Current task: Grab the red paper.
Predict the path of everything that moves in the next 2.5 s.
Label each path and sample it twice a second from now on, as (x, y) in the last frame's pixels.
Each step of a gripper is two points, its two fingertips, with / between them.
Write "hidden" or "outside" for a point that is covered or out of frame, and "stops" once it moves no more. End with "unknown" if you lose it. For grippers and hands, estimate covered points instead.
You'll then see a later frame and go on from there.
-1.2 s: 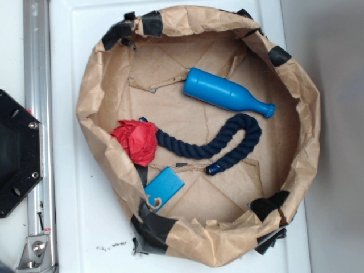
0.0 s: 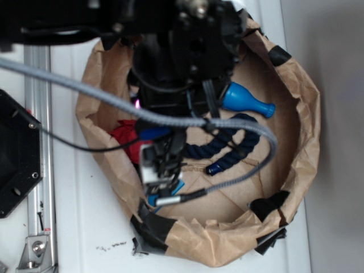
crumpled red paper: (135, 142) (135, 142) (135, 142) (131, 142) (129, 139) (154, 133)
flat blue block: (163, 189) (163, 189) (163, 189) (163, 189) (175, 202) (180, 208)
black robot gripper: (142, 105)/(191, 111) (145, 104)/(191, 109) (142, 111)/(185, 117) (126, 135)/(161, 145) (123, 134)/(149, 142) (147, 128)/(170, 135)

